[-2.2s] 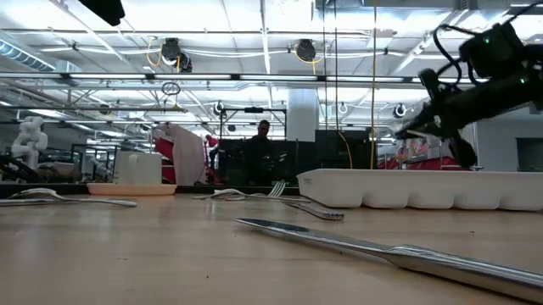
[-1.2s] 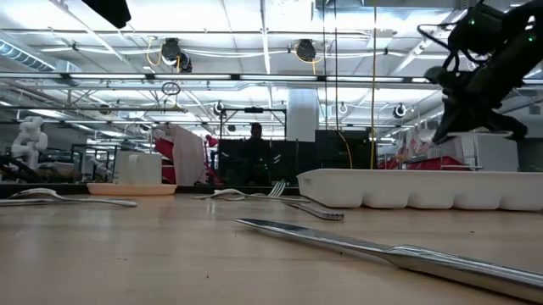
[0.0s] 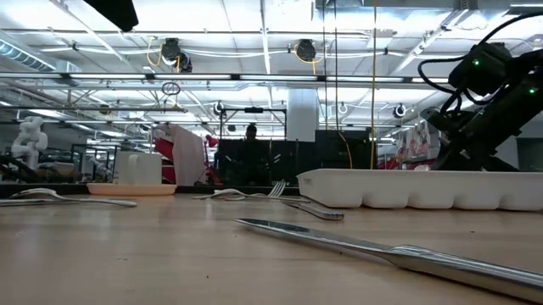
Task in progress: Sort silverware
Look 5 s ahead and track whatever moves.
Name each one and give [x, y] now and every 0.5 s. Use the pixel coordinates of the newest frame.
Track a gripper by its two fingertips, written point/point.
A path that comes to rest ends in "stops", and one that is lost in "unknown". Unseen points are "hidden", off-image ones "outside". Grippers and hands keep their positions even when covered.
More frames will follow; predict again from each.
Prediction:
silver fork: [216, 195] [216, 195] [216, 195] [216, 195] [216, 195] [216, 195] [216, 195] [216, 195] [209, 195] [203, 195] [203, 195]
robot's left gripper: [130, 33]/[135, 28] [129, 32]/[135, 28] [151, 39]/[158, 37] [240, 87]/[240, 86] [242, 153]/[239, 154] [234, 177]/[232, 179] [232, 177]/[230, 182] [230, 182]/[227, 190] [232, 188]/[231, 196] [222, 191]/[222, 192] [225, 161]/[225, 161]
robot's right gripper: [427, 182]/[428, 182] [420, 176]/[430, 184] [398, 111]/[406, 120] [401, 66]/[408, 74] [406, 70]/[412, 78] stops

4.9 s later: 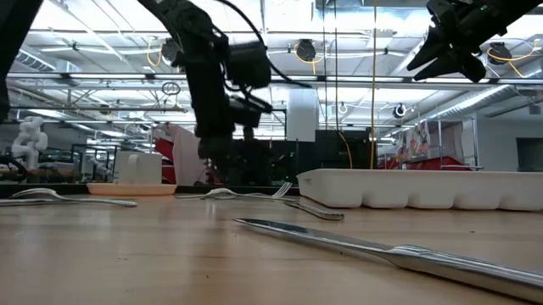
silver spoon: [250, 196] [250, 196] [250, 196] [250, 196] [250, 196] [250, 196] [239, 145] [251, 73] [269, 16] [272, 19] [273, 20]
robot's left gripper: [224, 170]/[224, 170] [222, 141]/[225, 141] [210, 52]/[214, 45] [172, 44]/[176, 38] [151, 50]/[153, 44] [151, 50]/[152, 44] [152, 50]/[153, 45] [182, 31]/[184, 28] [217, 24]/[217, 22] [224, 15]/[224, 10] [234, 2]/outside
robot's right gripper: [406, 70]/[412, 79] [381, 80]/[389, 90] [290, 121]/[299, 127] [232, 143]/[244, 146] [222, 183]/[237, 181] [236, 195]/[243, 194] [228, 164]/[228, 164] [237, 56]/[237, 56] [253, 0]/[253, 0] [260, 15]/[260, 15] [257, 10]/[257, 10]

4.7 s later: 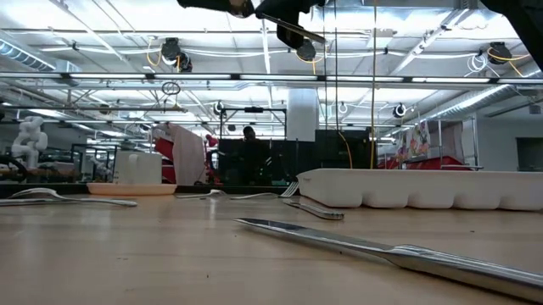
silver spoon: [273, 20] [272, 20] [270, 22] [270, 28] [288, 30] [305, 31] [303, 42] [300, 51] [300, 53] [327, 6] hidden
robot's left gripper: [227, 8]/[227, 3] [234, 3]/outside [235, 2]/[235, 1] [230, 12]/[230, 12] [242, 10]/[243, 9] [257, 28]/[257, 27] [255, 31]/[255, 31] [254, 34]/[257, 28] [249, 42]/[258, 25] stops
robot's right gripper: [258, 11]/[258, 11] [257, 10]/[257, 10] [257, 10]/[257, 10] outside/[264, 4] outside/[262, 6] [263, 15]/[263, 29] [260, 39]/[260, 45] [261, 43]/[261, 43] [267, 52]/[267, 52] outside outside

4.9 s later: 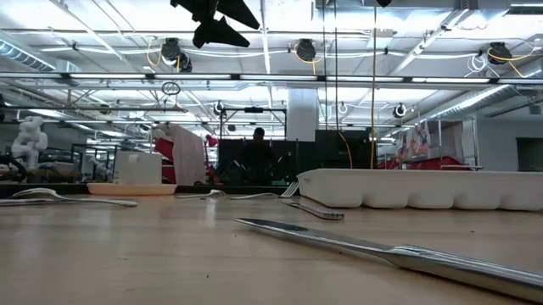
silver spoon: hidden hidden hidden [406, 90] [409, 105] [415, 129] [422, 154] [433, 152] [460, 162] [467, 172] hidden
robot's right gripper: outside outside [378, 33]/[378, 33] [378, 67]/[378, 67] [390, 114]/[390, 114] [405, 154]/[405, 154] [409, 162]/[409, 162] [410, 147]/[410, 147] [432, 161]/[432, 161] [440, 178]/[440, 178] [442, 188]/[443, 189]

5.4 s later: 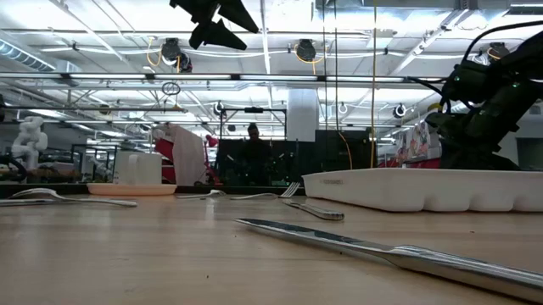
robot's left gripper: [246, 46]/[257, 30] [256, 62]/[269, 46] [304, 122]/[305, 122] [327, 126]/[327, 126] [376, 116]/[376, 116] [423, 148]/[423, 148] [402, 179]/[402, 179] [389, 179]/[389, 179] [339, 37]/[339, 37] [213, 9]/[213, 9] [154, 47]/[155, 46]
robot's right gripper: [437, 185]/[444, 189] [410, 132]/[415, 136] [409, 107]/[409, 108] [418, 114]/[418, 114] [418, 114]/[418, 114] [421, 116]/[421, 116] [420, 116]/[420, 116] [421, 115]/[421, 115] [415, 94]/[415, 94] [346, 76]/[346, 76] [282, 71]/[282, 71]

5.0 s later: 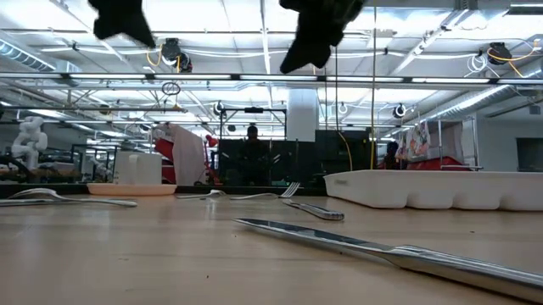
silver spoon: [71, 198] [71, 198] [71, 198] [71, 198] [71, 198] [74, 198] [87, 198] [102, 198] [110, 198] stops
robot's left gripper: [154, 47]/[155, 46] [96, 136]/[98, 138] [80, 161]/[74, 159] [61, 173]/[72, 172] [59, 187]/[68, 189] [80, 195]/[76, 198] [88, 207]/[85, 210] [131, 171]/[131, 171] [166, 127]/[167, 126] outside outside
robot's right gripper: [282, 71]/[282, 71] [309, 79]/[309, 79] [311, 83]/[311, 83] [318, 87]/[318, 87] [321, 88]/[321, 88] [321, 88]/[321, 88] [321, 87]/[321, 87] [320, 87]/[320, 87] [304, 80]/[303, 82] [203, 115]/[208, 121] [126, 125]/[135, 130]

